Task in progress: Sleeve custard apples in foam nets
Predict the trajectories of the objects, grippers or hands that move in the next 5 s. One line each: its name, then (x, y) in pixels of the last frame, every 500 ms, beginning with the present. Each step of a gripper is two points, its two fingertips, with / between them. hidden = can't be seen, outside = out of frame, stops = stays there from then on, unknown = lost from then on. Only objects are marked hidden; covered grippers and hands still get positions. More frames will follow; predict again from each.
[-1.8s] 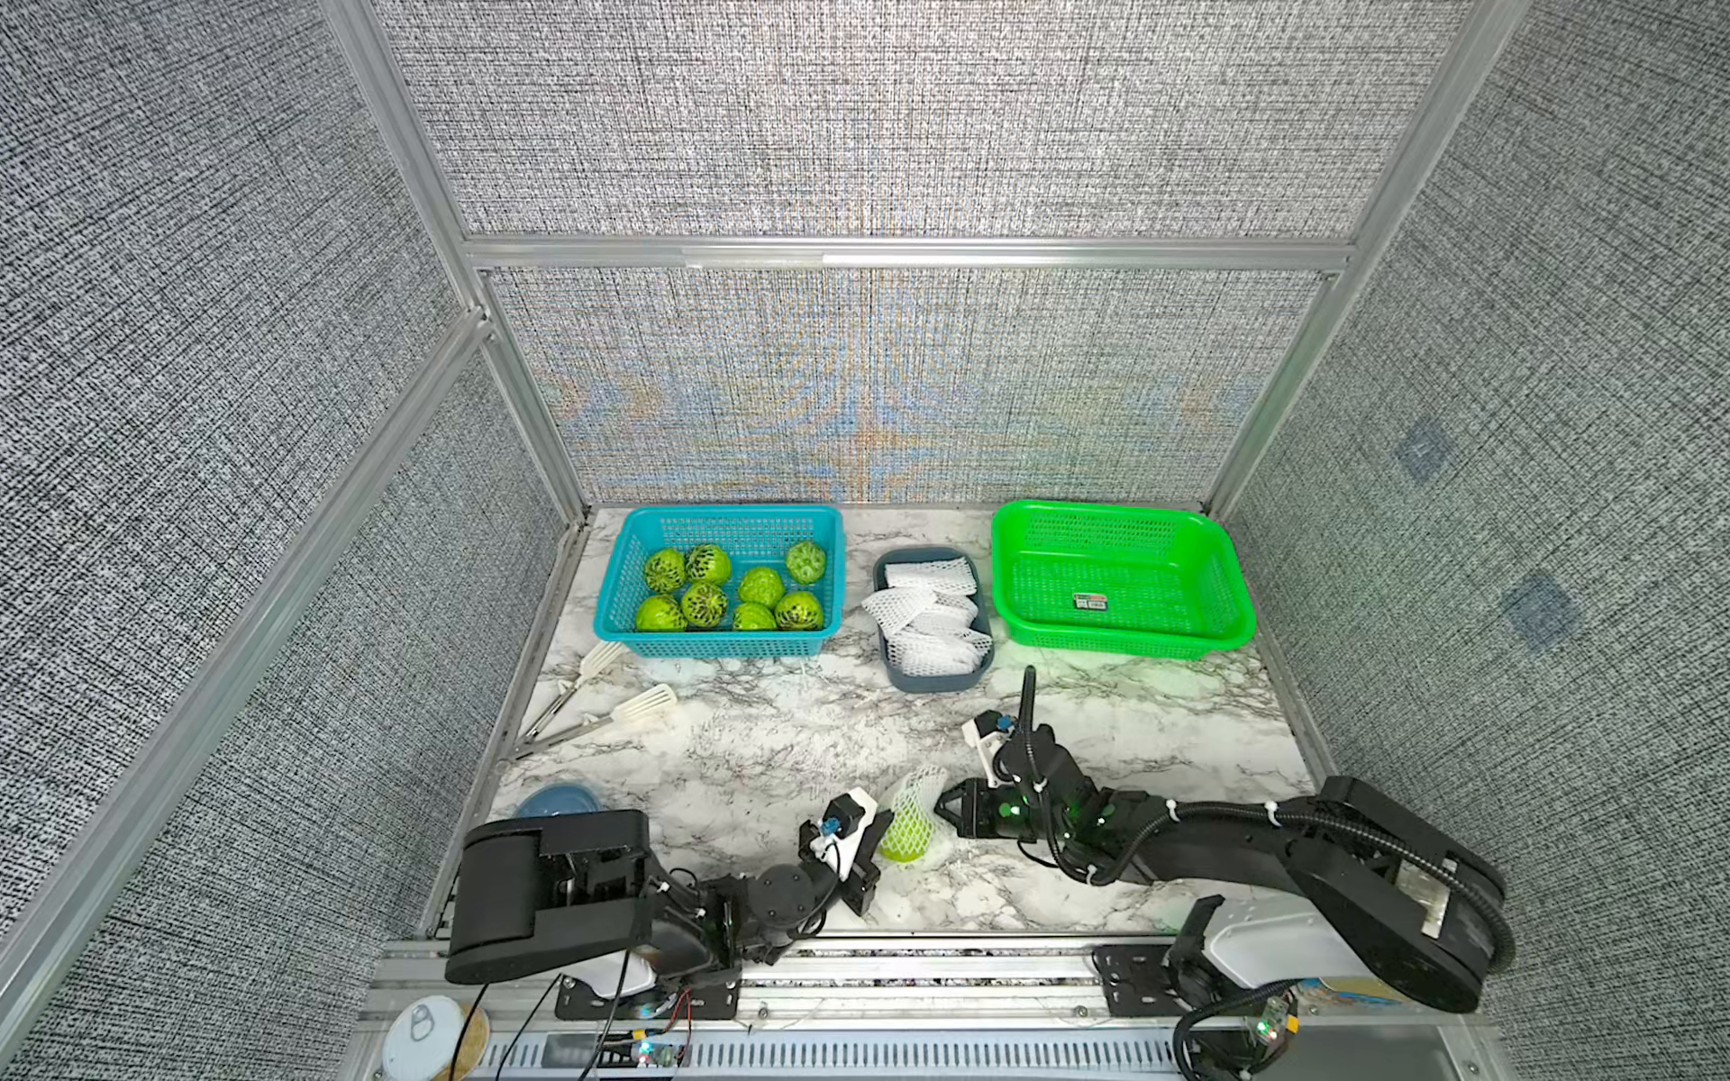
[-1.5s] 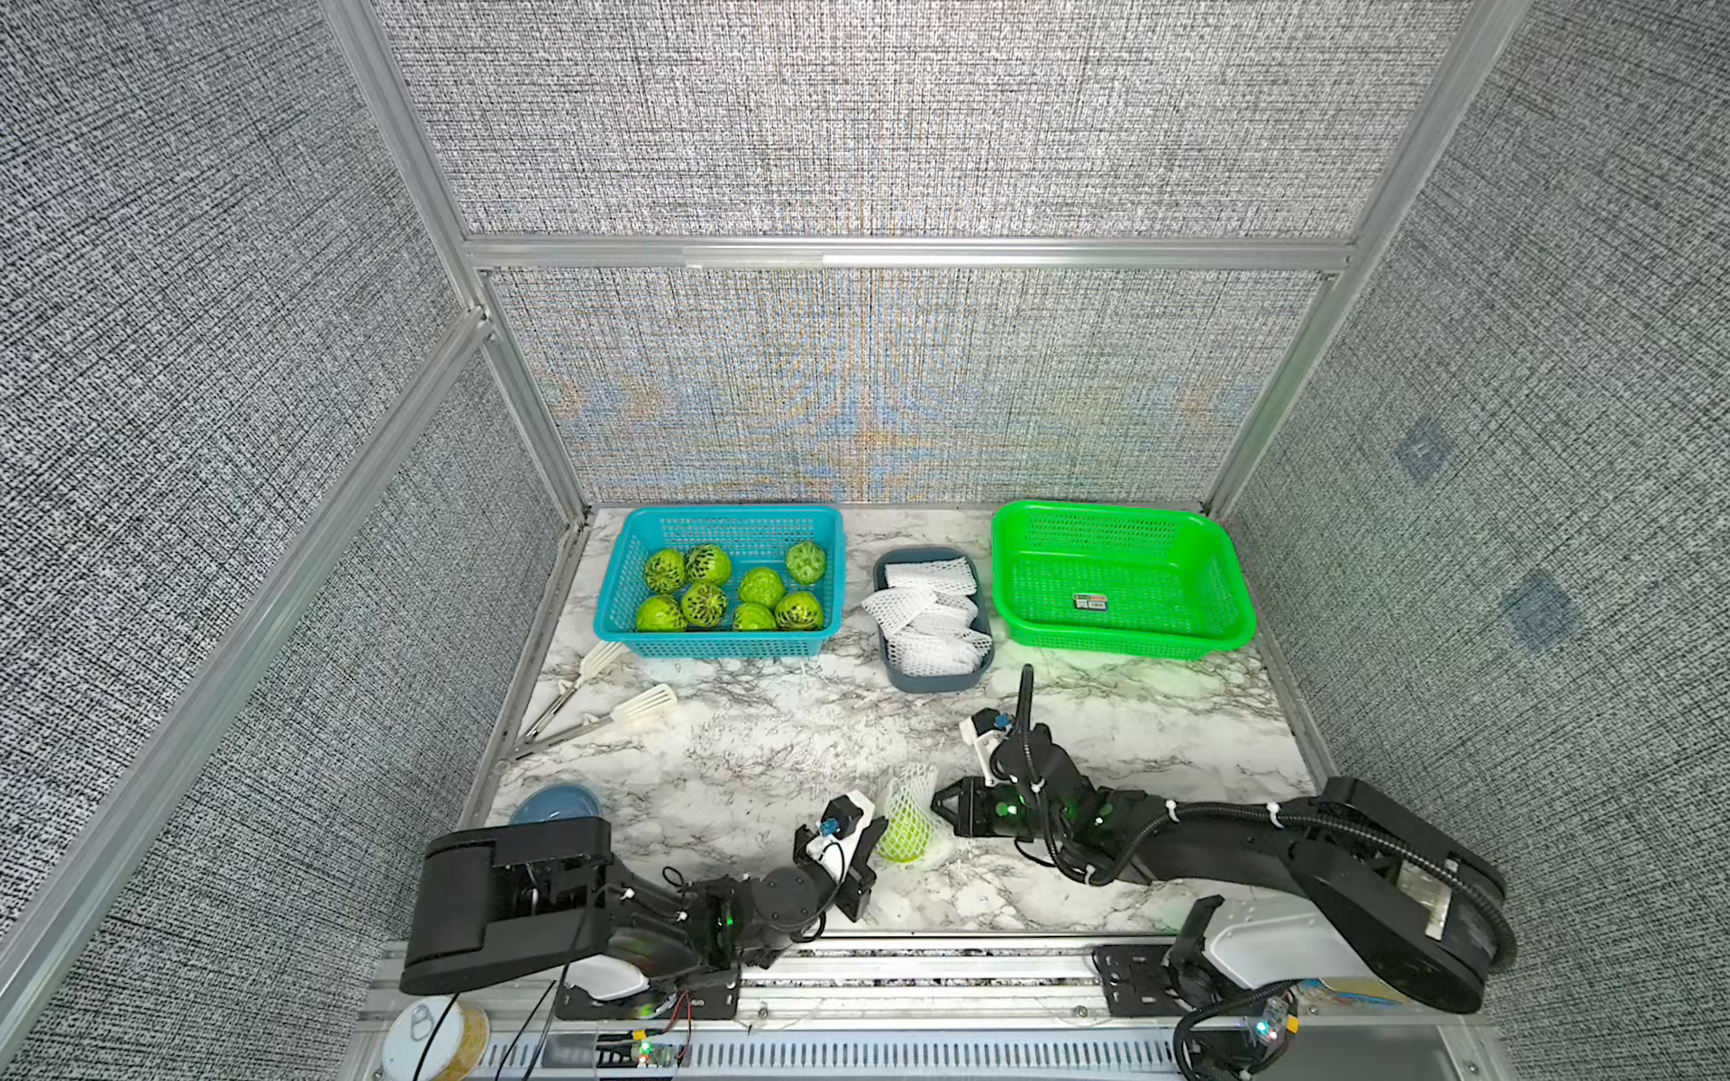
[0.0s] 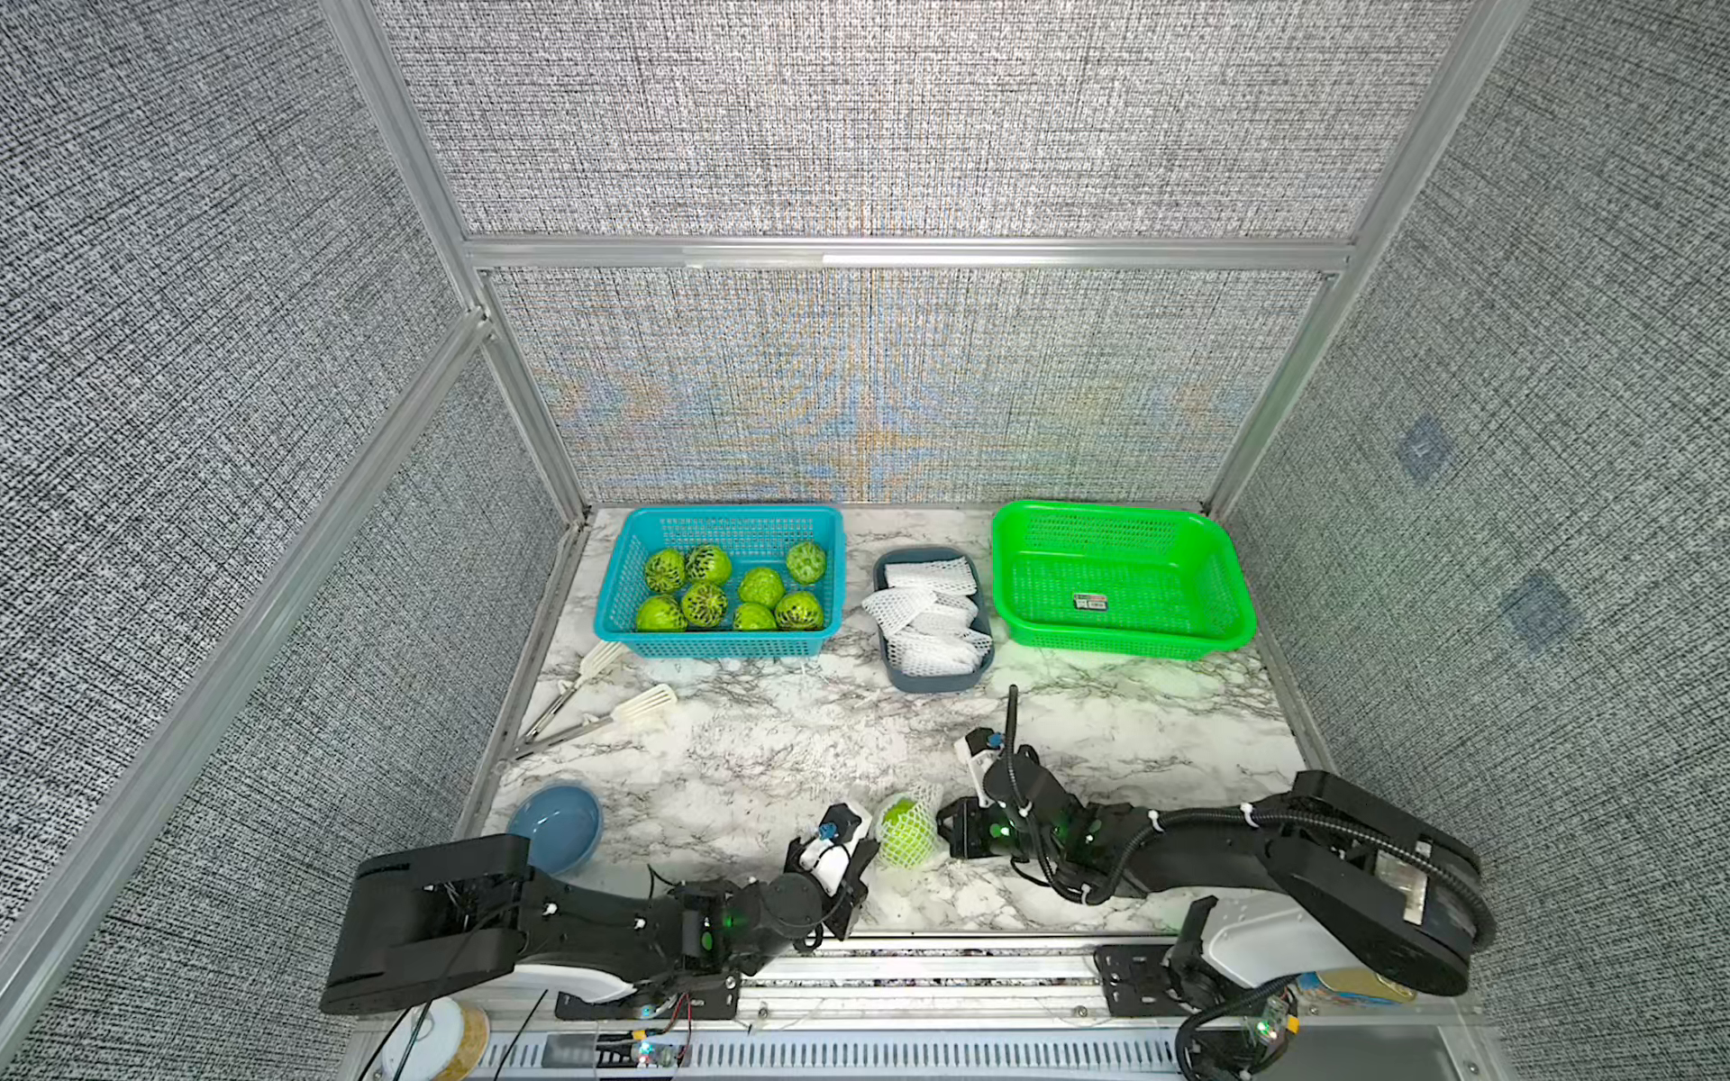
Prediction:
robot's left gripper: (875, 845)/(877, 847) (873, 847)/(875, 849) (876, 846)/(877, 847) (870, 843)/(871, 844) (852, 828)/(870, 840) (844, 820)/(869, 835) (823, 798)/(863, 817) (763, 739)/(839, 754) (748, 722)/(827, 739) stops
robot's right gripper: (930, 822)/(932, 822) (927, 822)/(930, 822) (932, 830)/(935, 830) (928, 827)/(936, 825) (929, 810)/(948, 806) (936, 801)/(967, 794) (960, 774)/(996, 770) (916, 816)/(956, 769) (883, 837)/(923, 779) (888, 824)/(935, 770) (881, 836)/(926, 783)

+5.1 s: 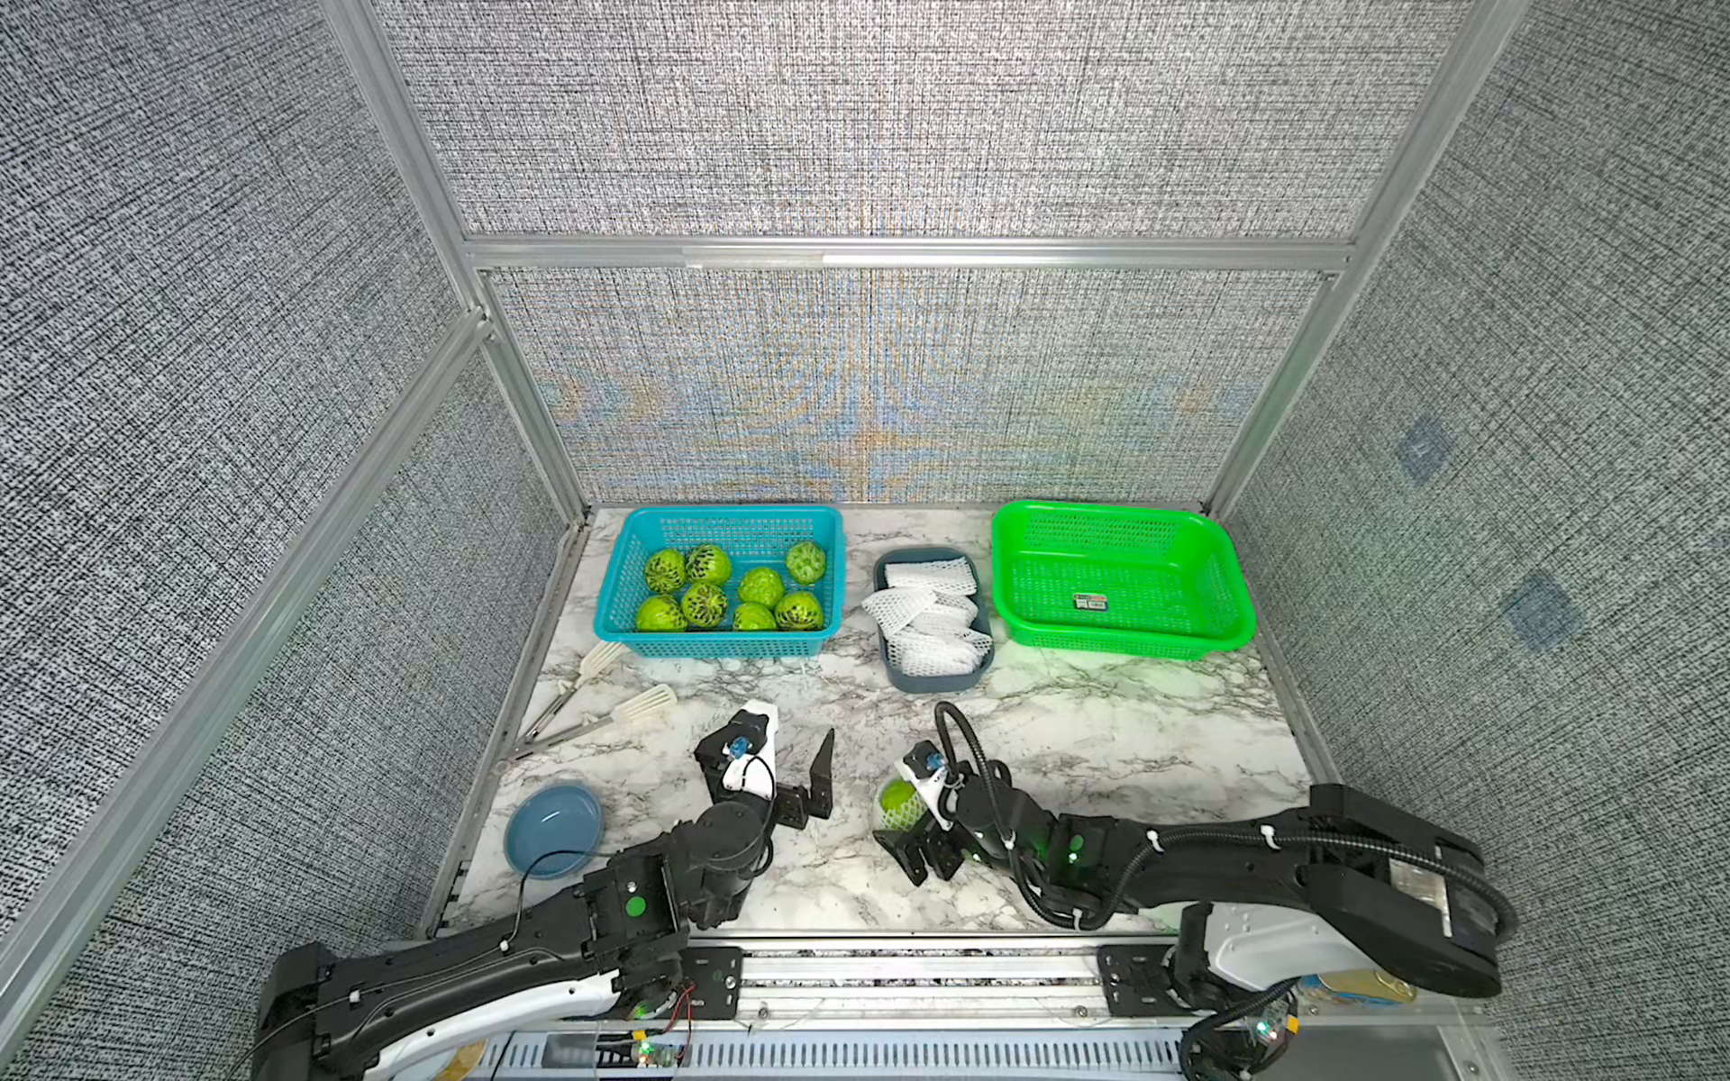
green custard apple: (905, 805) (904, 806) (905, 808) (910, 785) (938, 708) (949, 695) (949, 695) (946, 689) (954, 678) (975, 633) (1001, 577)
white foam net: (905, 803) (907, 804) (908, 805) (912, 783) (938, 706) (949, 689) (949, 689) (949, 684) (957, 676) (977, 631) (1005, 575)
robot's left gripper: (753, 714)/(831, 732) (753, 712)/(832, 730) (756, 708)/(834, 727) (758, 709)/(835, 728) (799, 692)/(872, 739) (890, 681)/(946, 757) (915, 655)/(968, 723) (937, 659)/(974, 709) (951, 661)/(977, 696) (957, 619)/(992, 649) (979, 568)/(1019, 577)
robot's right gripper: (876, 834)/(922, 782) (874, 825)/(920, 776) (879, 836)/(923, 787) (883, 820)/(920, 780) (923, 706)/(950, 694) (940, 685)/(952, 686) (942, 688)/(951, 687) (941, 681)/(949, 681) (956, 665)/(968, 664) (1050, 615)/(1071, 622) (1133, 637)/(1189, 658)

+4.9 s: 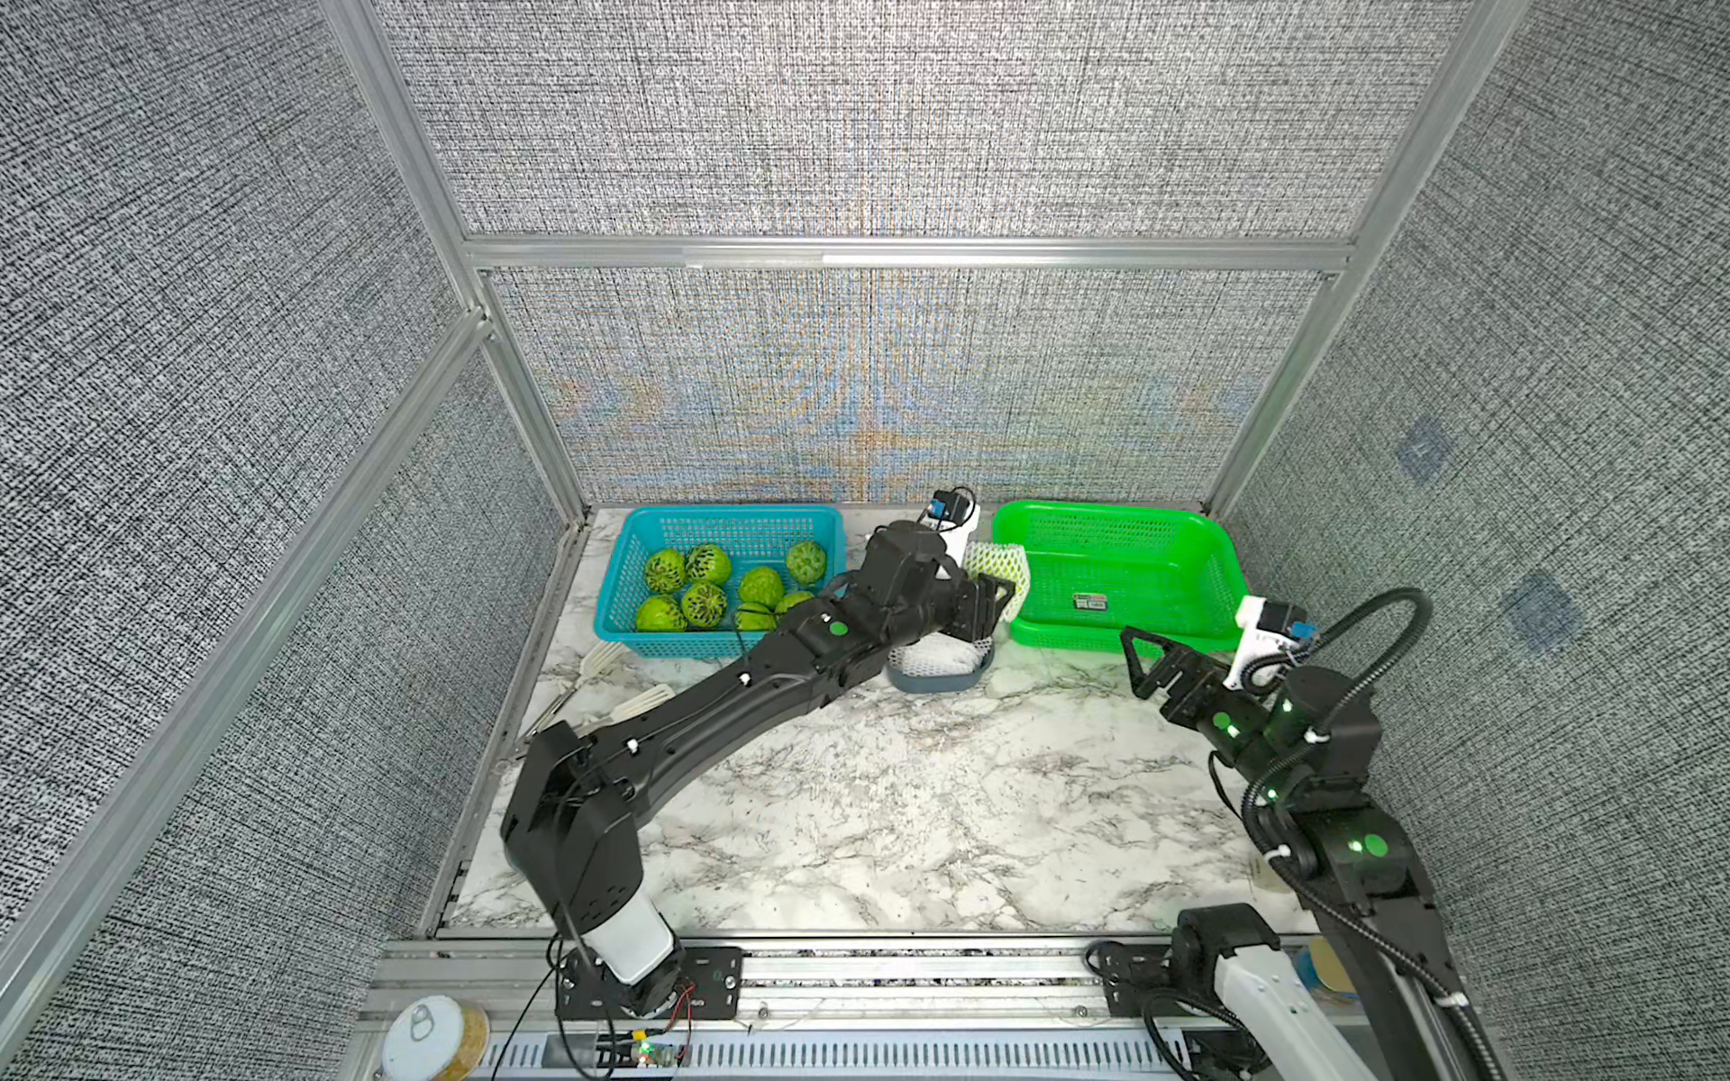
green custard apple: (992, 584) (1039, 552) (1053, 553) (1060, 559) (1084, 570) (1107, 642) (1113, 633) (1139, 569) (1108, 576) (1085, 581) (1079, 581)
white foam net: (995, 581) (1044, 550) (1057, 550) (1063, 556) (1086, 567) (1107, 639) (1115, 631) (1140, 566) (1108, 573) (1085, 578) (1079, 578)
robot's left gripper: (970, 576)/(1011, 587) (1021, 547)/(1062, 550) (1030, 548)/(1067, 548) (1046, 551)/(1080, 551) (1070, 538)/(1098, 571) (1104, 624)/(1107, 664) (1105, 620)/(1109, 658) (1134, 538)/(1148, 582) (1097, 563)/(1110, 602) (1073, 568)/(1079, 605) (1069, 565)/(1072, 602)
robot's right gripper: (1124, 631)/(1176, 653) (1163, 662)/(1228, 684) (1183, 667)/(1255, 692) (1172, 665)/(1246, 688) (1228, 619)/(1320, 643) (1209, 586)/(1294, 615) (1187, 585)/(1266, 615) (1214, 573)/(1294, 603) (1214, 585)/(1293, 615) (1196, 593)/(1271, 622) (1187, 595)/(1259, 624)

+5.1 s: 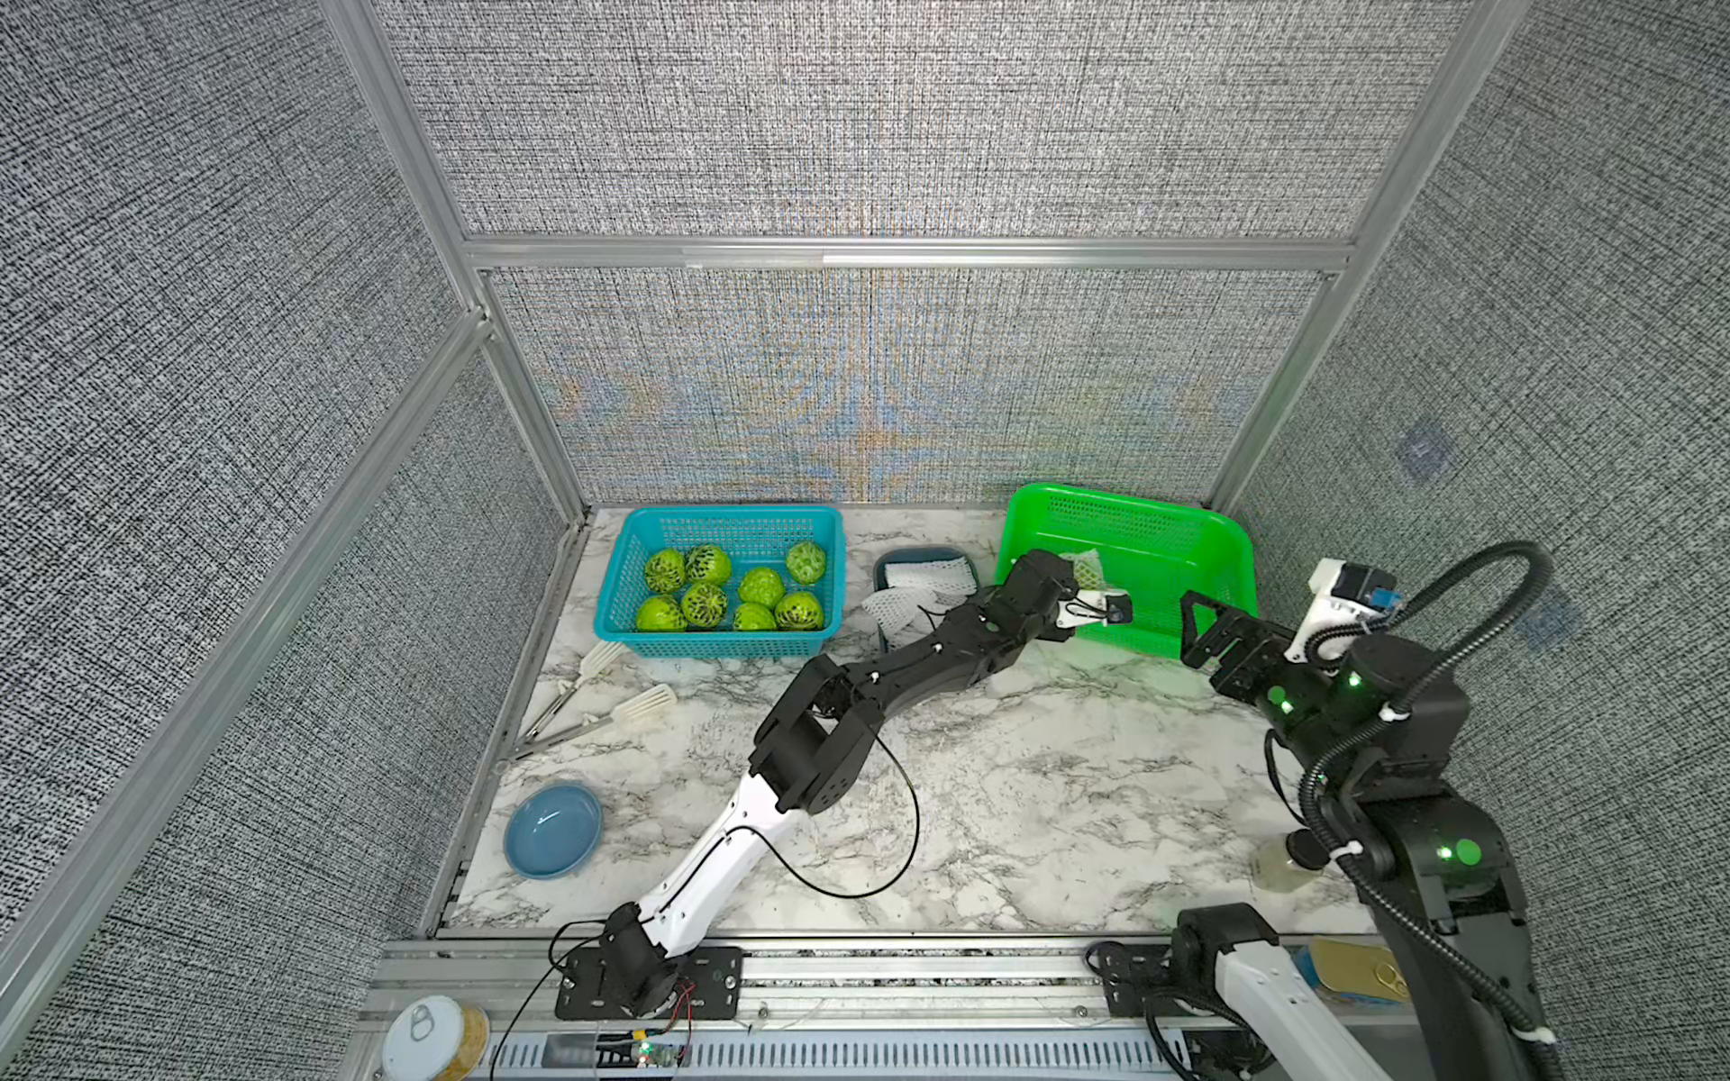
green custard apple: (1078, 581) (1078, 597) (1087, 592) (1049, 581) (1049, 584) hidden (1014, 576) stops
white foam net: (1078, 578) (1078, 595) (1087, 589) (1049, 578) (1049, 581) hidden (1016, 573) stops
robot's left gripper: (1071, 563)/(1072, 601) (1071, 584)/(1069, 625) (1078, 580)/(1077, 622) (1044, 562)/(1043, 603) (1049, 561)/(1048, 612) (1059, 523)/(1061, 578) (989, 373)/(1034, 434) (762, 452)/(852, 478) (677, 523)/(748, 511) (676, 555)/(732, 537) (676, 566)/(729, 549)
robot's right gripper: (1187, 594)/(1259, 624) (1197, 600)/(1269, 629) (1204, 601)/(1276, 631) (1185, 614)/(1253, 642) (1181, 615)/(1248, 642) (1179, 613)/(1246, 641) (1190, 577)/(1263, 589) (1107, 601)/(1157, 603) (1016, 634)/(1067, 631) (962, 629)/(1010, 623) (962, 623)/(1009, 616)

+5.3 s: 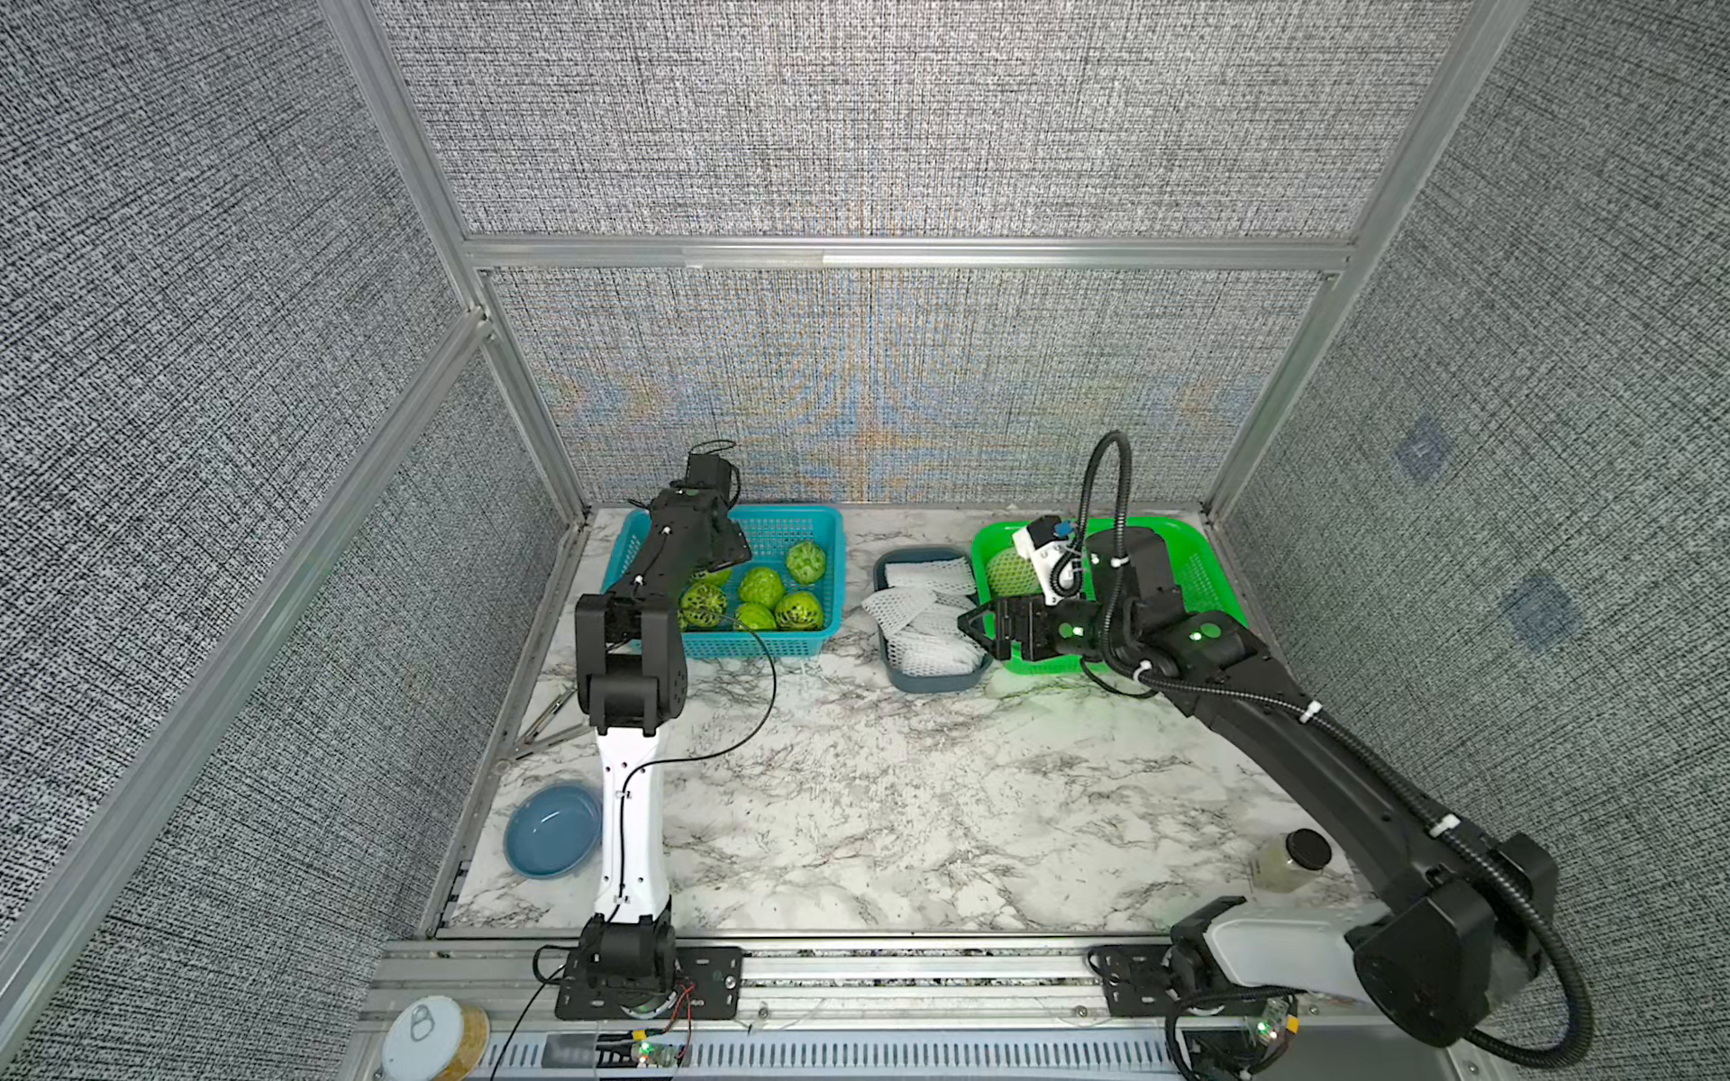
green custard apple: (708, 565) (708, 559) (708, 553) (725, 540) (758, 532) (798, 535) (831, 541) (857, 551) (861, 548) (868, 549) (883, 589)
robot's left gripper: (679, 571)/(728, 555) (682, 568)/(728, 554) (686, 559)/(723, 547) (694, 540)/(732, 523) (734, 536)/(767, 517) (775, 537)/(800, 522) (811, 541)/(835, 531) (839, 552)/(860, 542) (844, 549)/(865, 540) (848, 546)/(870, 537) (804, 515)/(852, 510)
robot's right gripper: (961, 622)/(1008, 615) (957, 621)/(1005, 614) (949, 619)/(998, 612) (949, 612)/(998, 604) (938, 649)/(964, 618) (904, 602)/(915, 567) (884, 599)/(889, 557) (864, 579)/(872, 532) (854, 577)/(861, 533) (852, 565)/(859, 531) (869, 583)/(883, 551)

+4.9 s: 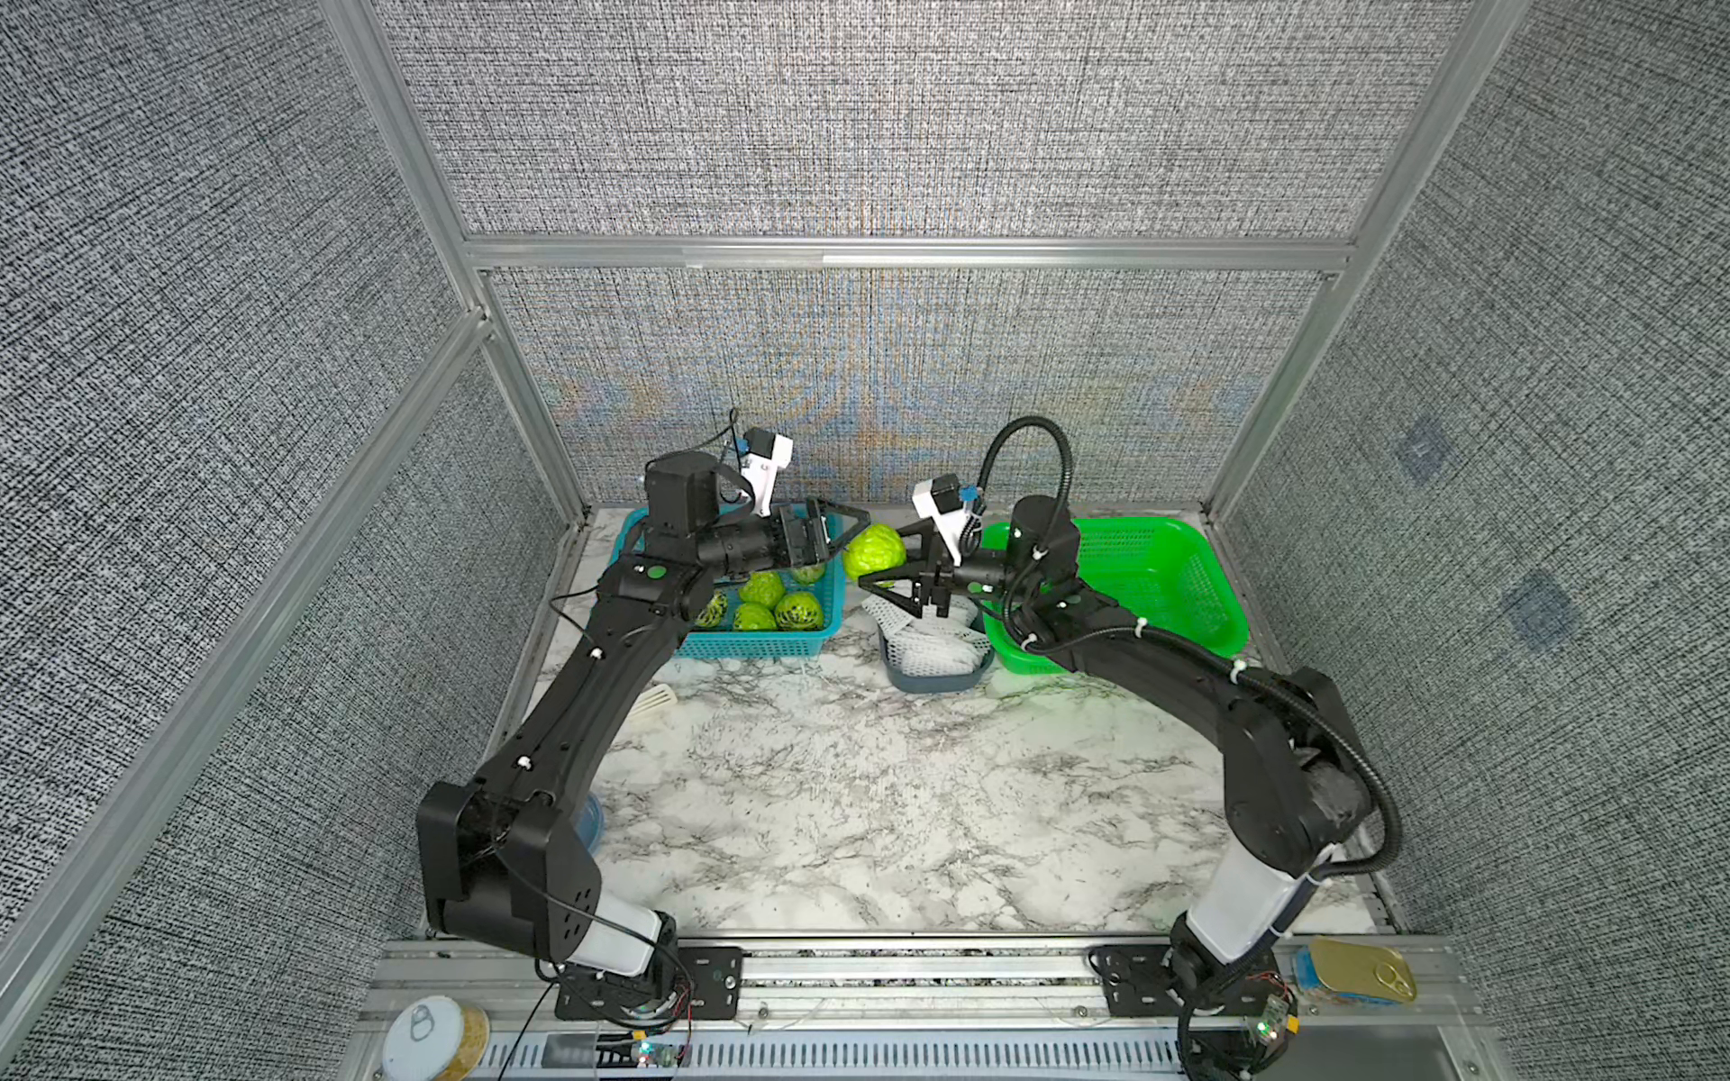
green custard apple: (876, 557) (905, 680) (933, 803) hidden hidden hidden (911, 795) stops
robot's left gripper: (825, 526)/(866, 518) (714, 532)/(785, 540) (686, 604)/(764, 636) (696, 609)/(771, 648) (700, 604)/(774, 643) (703, 592)/(777, 628) (733, 572)/(795, 588) (829, 573)/(873, 568) (874, 613)/(915, 594) (869, 615)/(908, 595) (868, 609)/(896, 596)
robot's right gripper: (862, 575)/(873, 542) (872, 682)/(896, 647) (926, 833)/(960, 800) (904, 833)/(939, 801) (892, 835)/(936, 790) (891, 797)/(937, 746) (964, 659)/(1025, 636) (991, 632)/(1054, 620) (1000, 638)/(1062, 625) (1013, 634)/(1074, 624) (1015, 632)/(1075, 622)

